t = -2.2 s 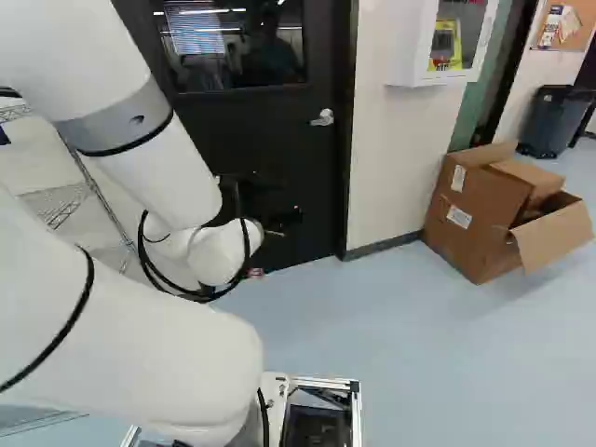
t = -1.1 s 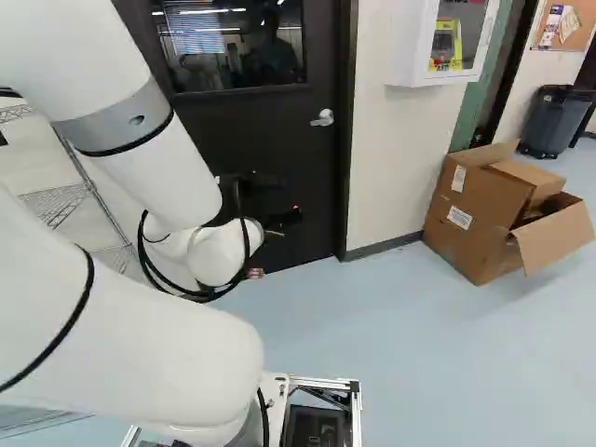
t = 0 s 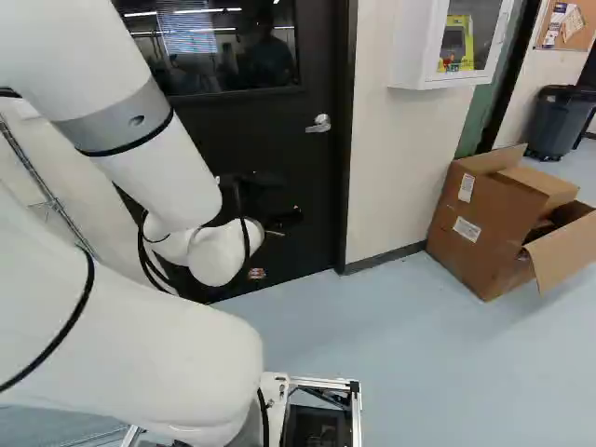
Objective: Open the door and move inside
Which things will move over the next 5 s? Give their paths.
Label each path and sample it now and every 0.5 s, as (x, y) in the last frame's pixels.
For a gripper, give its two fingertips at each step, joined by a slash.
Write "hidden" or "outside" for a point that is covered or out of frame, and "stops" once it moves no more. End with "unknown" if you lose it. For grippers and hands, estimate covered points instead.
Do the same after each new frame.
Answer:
black door with window and silver handle: (214, 145) (193, 153) (171, 162) (171, 167) (172, 172) stops
black two-finger gripper: (299, 210)/(249, 209) (299, 210)/(249, 209) (299, 210)/(249, 209) (299, 210)/(249, 209) (299, 210)/(249, 209) (299, 209)/(249, 207) (299, 203)/(249, 201) (300, 190)/(251, 191) (299, 173)/(253, 180) (294, 155)/(257, 172) (289, 139)/(263, 166)

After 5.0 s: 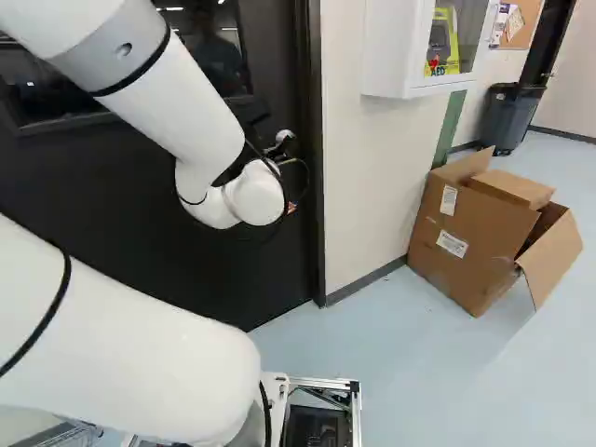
black two-finger gripper: (289, 139)/(263, 166) (282, 134)/(268, 164) (276, 129)/(273, 163) (275, 127)/(273, 162) (284, 129)/(264, 158) (291, 138)/(257, 149) (294, 142)/(256, 145) (296, 143)/(259, 146) (297, 147)/(262, 152) (298, 153)/(264, 161) (298, 159)/(267, 171)

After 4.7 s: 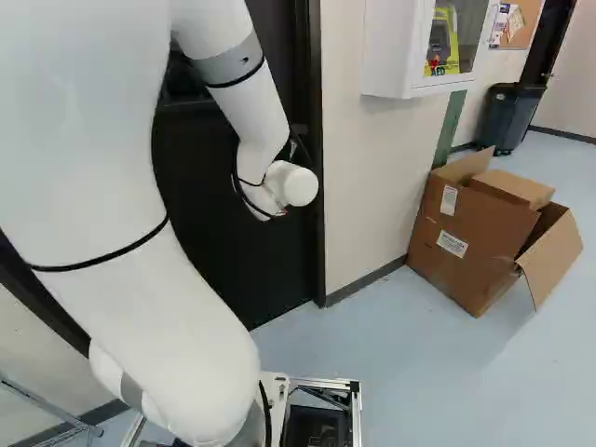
black door with window and silver handle: (173, 172) (173, 172) (173, 172) (173, 172) (172, 171) (170, 170) (168, 168) (162, 164) (156, 161) (152, 159) (147, 156)
black two-finger gripper: (299, 156)/(265, 165) (298, 162)/(268, 175) (296, 162)/(271, 182) (295, 159)/(274, 181) (293, 156)/(277, 181) (292, 153)/(279, 177) (290, 149)/(279, 173) (283, 145)/(273, 168) (275, 142)/(265, 164) (266, 141)/(257, 162) (258, 141)/(249, 161)

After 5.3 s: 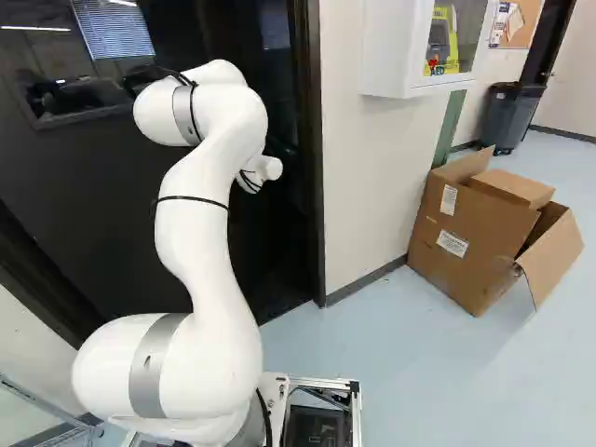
black two-finger gripper: (253, 141)/(245, 160) (251, 141)/(243, 160) (249, 142)/(240, 162) (246, 143)/(236, 164) (242, 143)/(229, 165) (240, 144)/(220, 164) (242, 149)/(216, 163) (245, 154)/(214, 162) (247, 160)/(214, 160) (245, 162)/(212, 159) (241, 162)/(209, 159)

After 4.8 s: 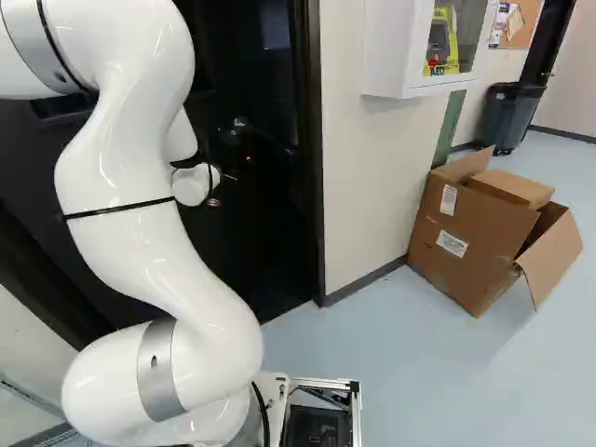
black door with window and silver handle: (142, 154) (142, 154) (142, 154) (142, 154) (141, 154) (135, 152) (128, 150) (121, 149) (115, 148) (110, 147) (105, 147)
black two-finger gripper: (243, 162)/(210, 158) (238, 163)/(206, 159) (235, 162)/(203, 160) (226, 158)/(196, 161) (217, 159)/(187, 163) (207, 161)/(178, 164) (195, 162)/(166, 165) (182, 163)/(154, 167) (170, 165)/(142, 169) (161, 167)/(133, 171) (156, 169)/(128, 172)

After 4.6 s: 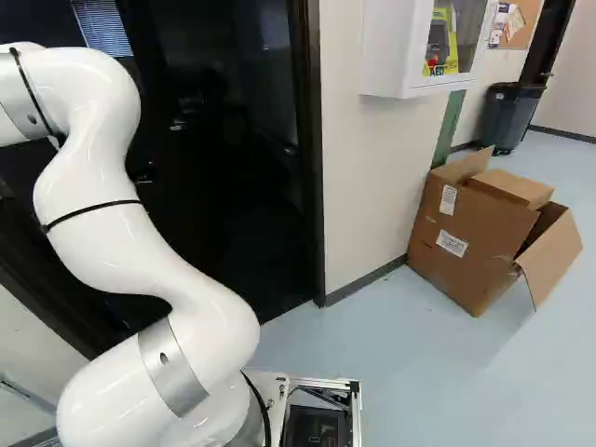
black door with window and silver handle: (109, 147) (104, 147) (99, 147) (97, 147) stops
black two-finger gripper: (159, 168)/(131, 171) (155, 169)/(127, 173) (151, 170)/(123, 174) (166, 170)/(137, 173) (181, 170)/(151, 171) (194, 169)/(163, 170) (202, 168)/(169, 170) (209, 167)/(175, 170) (218, 167)/(183, 170) (229, 168)/(193, 170) (239, 169)/(201, 171)

